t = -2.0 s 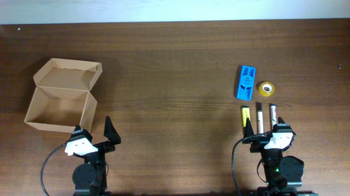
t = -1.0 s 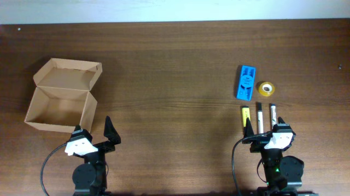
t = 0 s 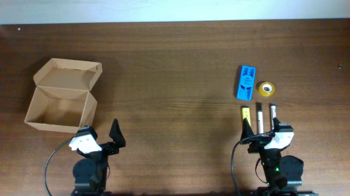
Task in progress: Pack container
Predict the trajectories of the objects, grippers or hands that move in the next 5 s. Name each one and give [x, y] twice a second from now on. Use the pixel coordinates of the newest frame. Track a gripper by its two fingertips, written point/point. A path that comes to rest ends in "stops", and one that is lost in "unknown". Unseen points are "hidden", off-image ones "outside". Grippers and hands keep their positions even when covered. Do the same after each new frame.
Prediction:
open cardboard box: [63, 96] [63, 96] [63, 96] [63, 96] [63, 96] [63, 96] [59, 100] [78, 64] [109, 45] [159, 52] [167, 63]
robot's left gripper: [88, 126]/[115, 120] [65, 86]/[97, 77] [71, 77]/[102, 72] [70, 86]/[101, 81] [69, 115]/[95, 112] [74, 116]/[96, 114] [88, 115]/[88, 115] [101, 85]/[101, 85] [160, 66]/[160, 66] [191, 75]/[191, 75] [196, 86]/[196, 86]
robot's right gripper: [245, 120]/[272, 119] [253, 102]/[284, 102] [256, 86]/[284, 89] [305, 93]/[331, 109] [309, 88]/[334, 104] [309, 88]/[335, 104] [309, 88]/[335, 104] [309, 88]/[334, 105] [308, 90]/[333, 107] stops

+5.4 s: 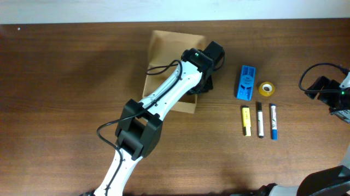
open cardboard box: [174, 72] [176, 74] [177, 75] [177, 75] [177, 75] [181, 76] [184, 76] stops
robot's left gripper: [193, 90]/[201, 89] [188, 75]/[204, 73] [166, 62]/[166, 62] [117, 56]/[117, 56] [135, 70]/[135, 70] [145, 73]/[145, 73] [158, 76]/[159, 76] [117, 72]/[129, 69] [86, 76]/[110, 67] stops
robot's right gripper: [307, 92]/[331, 109] [307, 92]/[331, 109] [307, 92]/[331, 109] [307, 91]/[332, 108] [307, 91]/[332, 108] [307, 91]/[332, 108] [308, 90]/[332, 107] [298, 81]/[321, 96] [247, 82]/[272, 87] [242, 78]/[264, 84] [234, 86]/[253, 91]

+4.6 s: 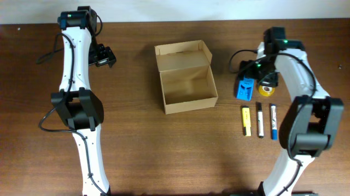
blue plastic block: [246, 83] [246, 83] [246, 82] [243, 42] [188, 64] [186, 76] [185, 87] [184, 89] [184, 86] [183, 78] [190, 78]
robot's right gripper: [238, 79]/[260, 84] [237, 87]/[250, 91] [242, 86]/[248, 87] [235, 50]/[244, 49] [190, 71]/[196, 65] [191, 91]/[193, 84] [191, 94]/[192, 87] [191, 93]/[193, 86] [190, 90]/[192, 83] [192, 78]/[195, 71] [198, 82]/[200, 74]

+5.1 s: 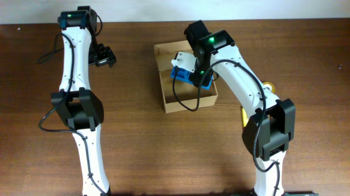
blue plastic block: [191, 78] [187, 86] [184, 90] stops
robot's right gripper: [197, 82]/[199, 75] [192, 91]/[194, 84] [188, 96]/[191, 90] [186, 98]/[191, 87] [193, 79]/[203, 62] [241, 77]/[256, 71] [260, 82]/[276, 83] [263, 85]/[277, 90] [270, 84]/[284, 90] [269, 89]/[281, 95] [269, 92]/[273, 94]

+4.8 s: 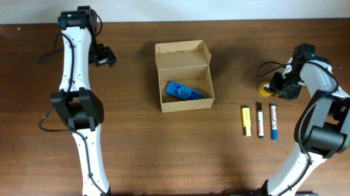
yellow tape roll: [266, 89] [266, 89] [269, 91] [258, 68] [245, 54] [218, 71] [190, 89] [184, 95] [182, 98] stops
robot's right gripper: [269, 92]/[276, 96] [269, 91]/[275, 94] [272, 93]/[272, 93] [272, 91]/[272, 91] [231, 48]/[231, 48] [189, 70]/[189, 70] [186, 85]/[186, 85] [183, 94]/[186, 86] [185, 86]/[190, 74] [220, 67]/[232, 56] [249, 105]/[260, 105]

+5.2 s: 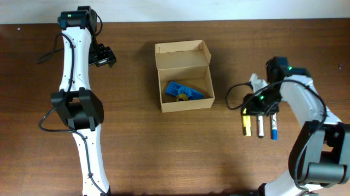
yellow highlighter: [246, 121] [246, 121] [247, 121] [248, 120] [245, 103] [223, 77] [193, 87] [187, 89] [183, 91] stops
robot's right gripper: [242, 115]/[253, 115] [242, 123]/[251, 124] [244, 122]/[253, 123] [247, 121]/[248, 121] [248, 111]/[249, 111] [221, 71]/[221, 70] [191, 87]/[191, 86] [186, 92]/[186, 92] [182, 95]/[183, 88] [181, 70]/[184, 62] [250, 58]/[261, 54]

